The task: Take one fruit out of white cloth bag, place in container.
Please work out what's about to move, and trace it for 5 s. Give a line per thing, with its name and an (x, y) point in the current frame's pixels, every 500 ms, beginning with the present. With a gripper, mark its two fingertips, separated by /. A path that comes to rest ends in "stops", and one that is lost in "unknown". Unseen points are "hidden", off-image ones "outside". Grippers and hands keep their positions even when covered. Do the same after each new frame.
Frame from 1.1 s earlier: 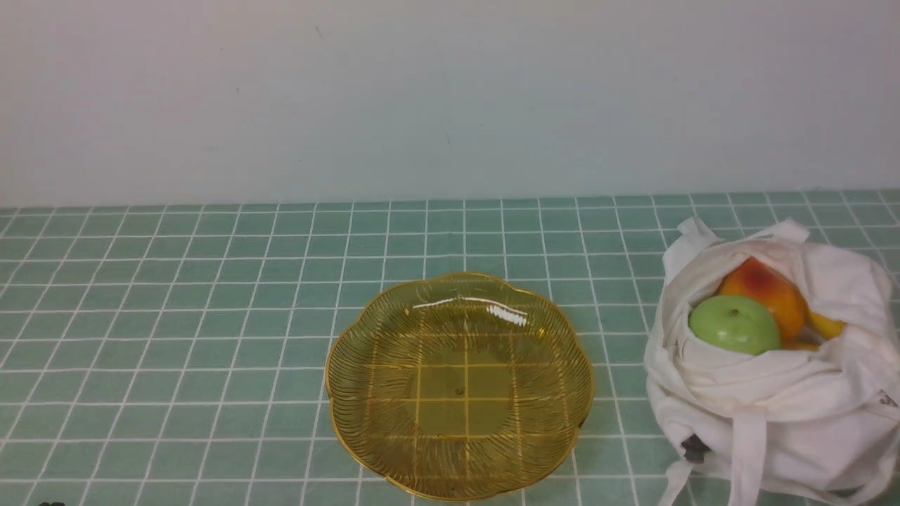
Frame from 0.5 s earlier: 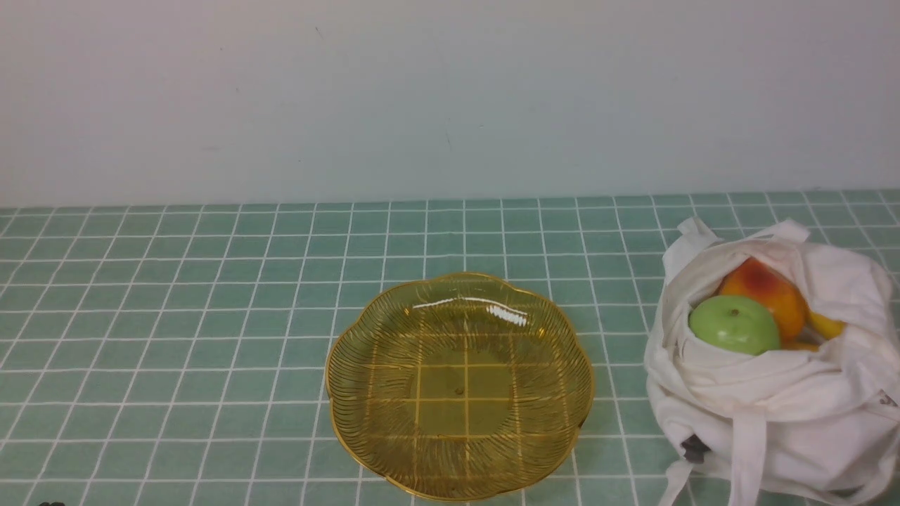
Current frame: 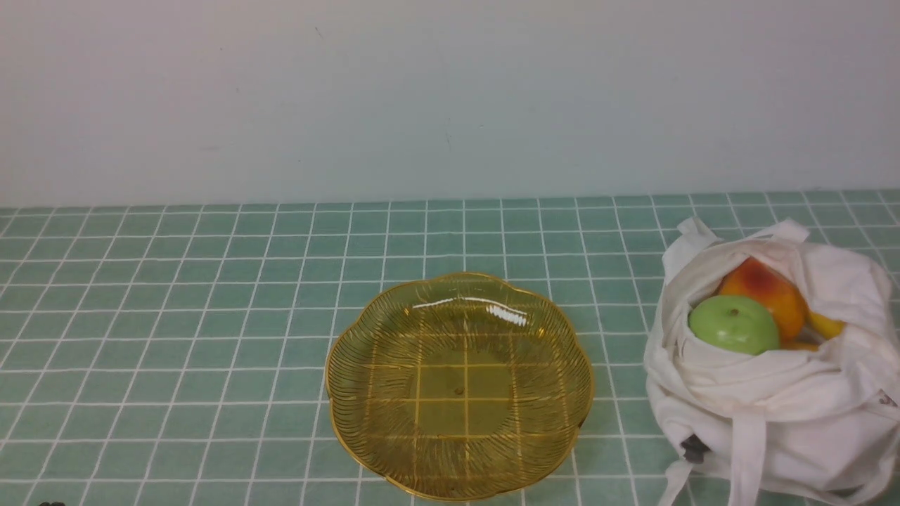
green apple: (734, 333) (734, 333) (734, 333) (734, 333) (734, 333) (731, 336) (754, 323) (777, 310) (688, 270) (482, 321) (423, 367)
robot's right gripper: outside outside outside (841, 307)/(842, 307) (711, 291)/(758, 285) (689, 313)/(765, 309) (706, 326)/(773, 319) (742, 302)/(813, 288) (675, 217)/(744, 215) (449, 303)/(505, 288) (434, 321)/(495, 302)

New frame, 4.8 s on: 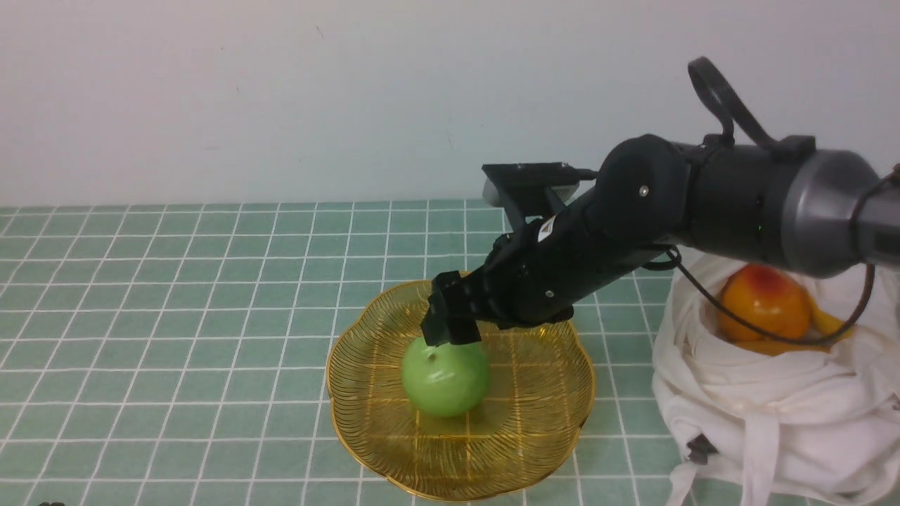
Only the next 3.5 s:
green apple: (446, 375) (377, 350) (396, 349) (386, 358) (382, 365) stops
robot's right gripper: (431, 333)/(493, 318) (549, 169)/(585, 152) outside outside outside outside outside outside

